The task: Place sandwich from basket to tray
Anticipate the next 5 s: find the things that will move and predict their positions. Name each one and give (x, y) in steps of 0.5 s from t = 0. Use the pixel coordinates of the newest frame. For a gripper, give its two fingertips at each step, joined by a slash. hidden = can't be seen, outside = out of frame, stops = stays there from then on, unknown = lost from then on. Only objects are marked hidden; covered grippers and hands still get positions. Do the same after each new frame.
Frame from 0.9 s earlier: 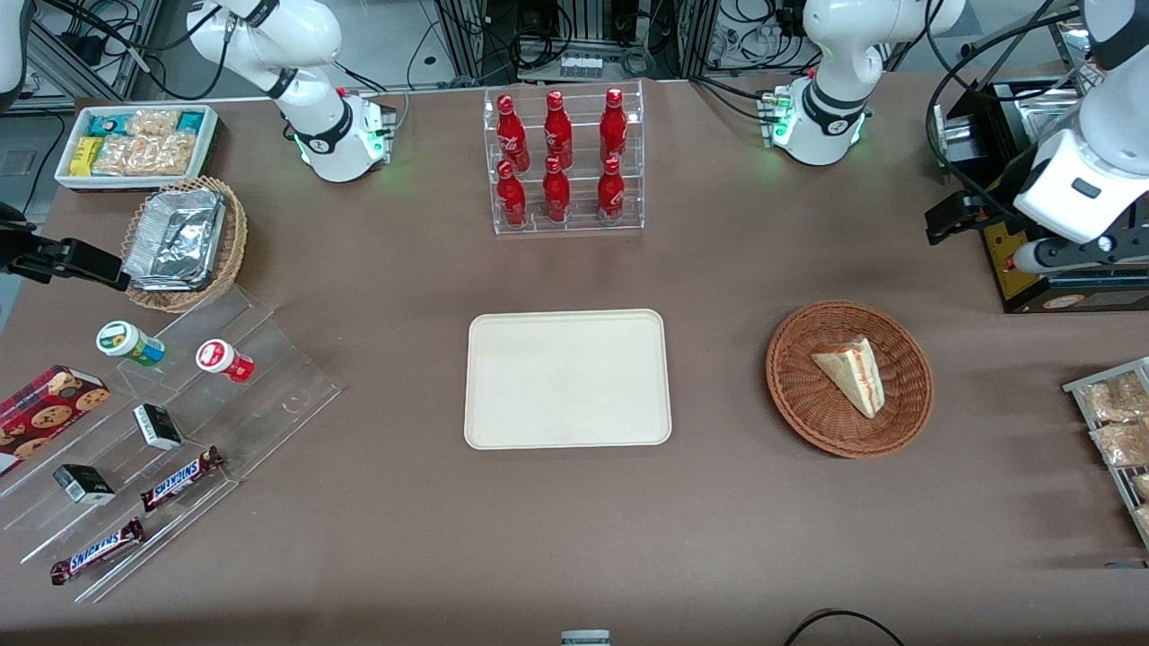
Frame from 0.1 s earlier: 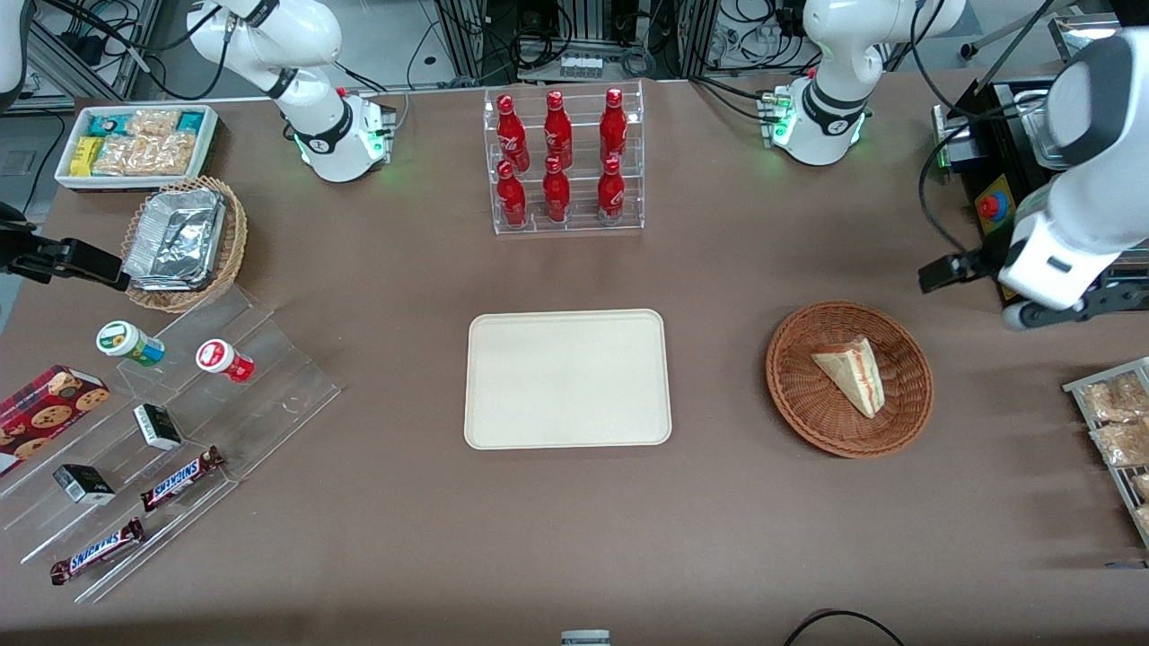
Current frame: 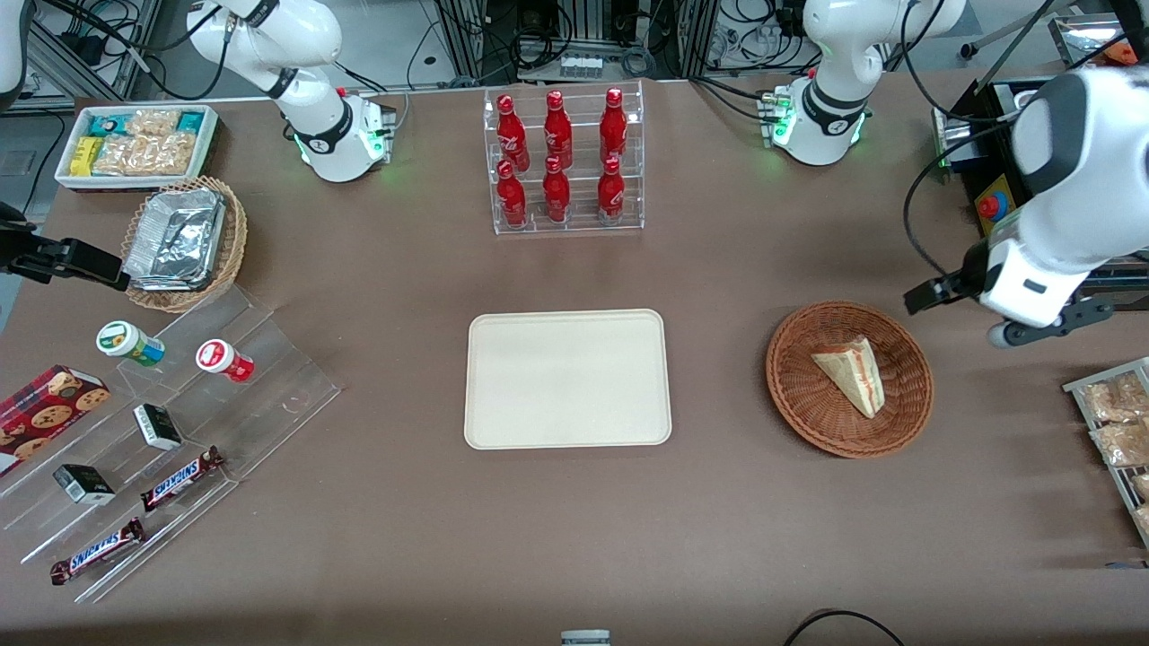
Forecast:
triangular sandwich: (853, 373) (853, 373) (853, 373) (853, 373) (853, 373) (850, 366) (831, 361) (751, 366) (651, 369) (609, 381) (607, 388)
gripper: (913, 305)/(971, 288) (882, 340)/(925, 311) (852, 358)/(890, 328) (842, 364)/(879, 335) (834, 370)/(865, 346) (849, 354)/(861, 347) (831, 330)/(840, 327) (747, 329)/(757, 327) (650, 332)/(659, 332) (608, 350)/(616, 350) (608, 362)/(617, 363)

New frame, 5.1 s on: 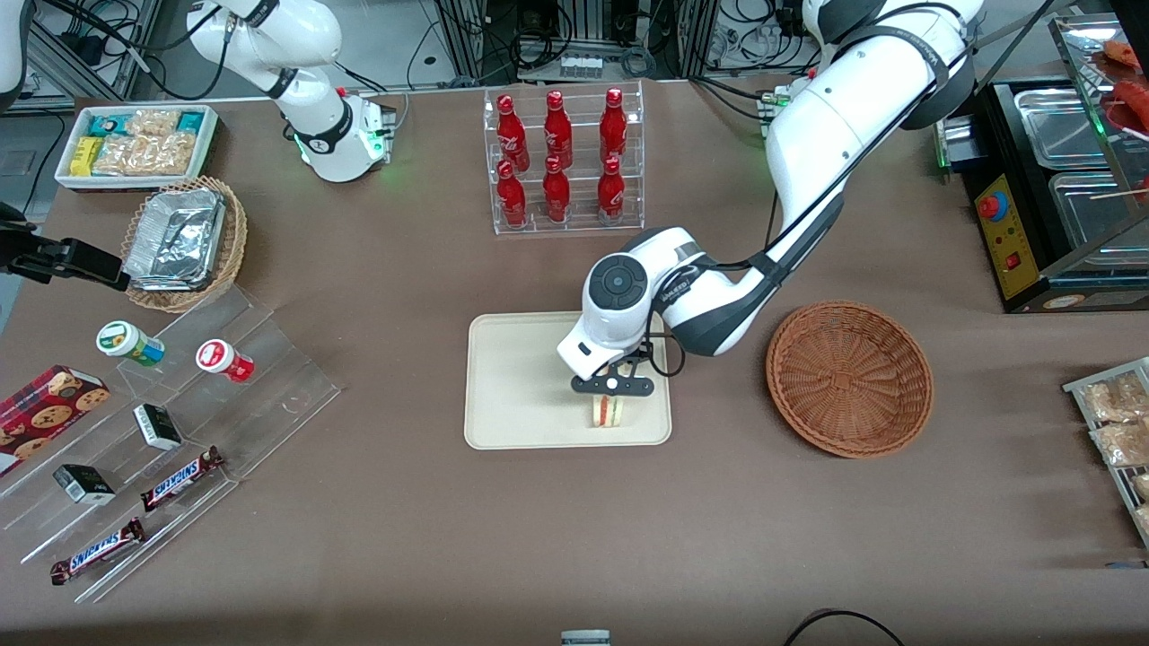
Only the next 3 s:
gripper: (608, 364)/(616, 364) (598, 366)/(621, 367) (587, 371)/(636, 371) (635, 399)/(689, 389) (747, 415)/(802, 399) (815, 406)/(872, 389) (872, 384)/(937, 370)

